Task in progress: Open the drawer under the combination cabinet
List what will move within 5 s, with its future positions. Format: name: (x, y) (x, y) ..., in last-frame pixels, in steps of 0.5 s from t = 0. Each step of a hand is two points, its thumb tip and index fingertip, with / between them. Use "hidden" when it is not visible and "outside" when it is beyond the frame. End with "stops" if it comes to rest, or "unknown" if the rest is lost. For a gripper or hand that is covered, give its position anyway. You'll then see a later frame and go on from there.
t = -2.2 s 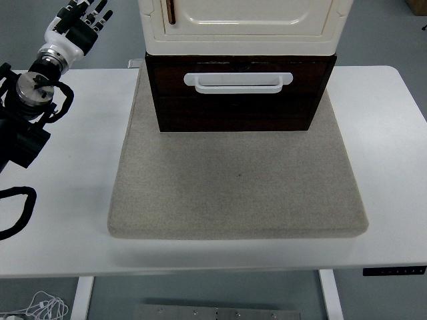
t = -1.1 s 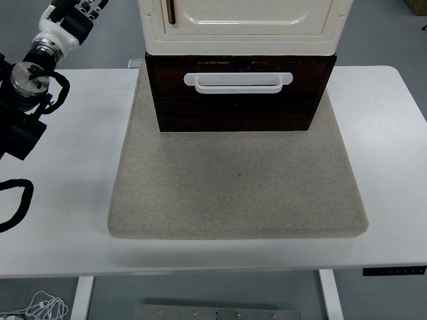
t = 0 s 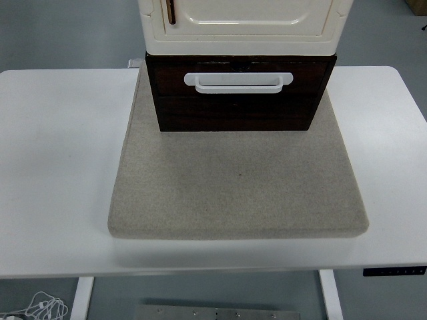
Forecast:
black and white robot hand: outside outside outside (227, 94)/(276, 31) (217, 111)/(255, 63) (216, 112)/(248, 66) (220, 115)/(250, 72) (220, 117)/(250, 75) (222, 116)/(252, 75) (226, 118)/(256, 77) (228, 117)/(257, 76)

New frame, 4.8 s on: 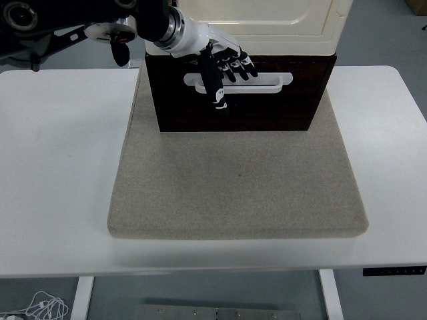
dark wooden drawer with white handle: (240, 79) (240, 79) (240, 79) (240, 79) (240, 79) (240, 79) (240, 82) (241, 88) (243, 91) (242, 93) (242, 94)
black and white robot hand: (227, 117)/(256, 75) (230, 119)/(259, 78) (235, 121)/(263, 81) (232, 117)/(259, 77) (237, 121)/(264, 82) (239, 122)/(267, 83) (237, 128)/(268, 89) (239, 136)/(274, 99) (243, 144)/(282, 107) (240, 149)/(282, 113) (237, 150)/(282, 115)

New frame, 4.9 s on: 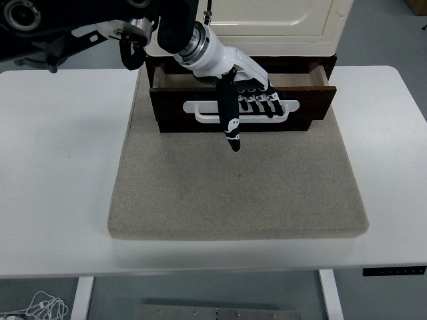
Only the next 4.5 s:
black and white robot hand: (236, 150)/(281, 115) (238, 151)/(287, 116) (328, 70)/(383, 10) outside outside outside outside outside outside (99, 5)/(107, 1)

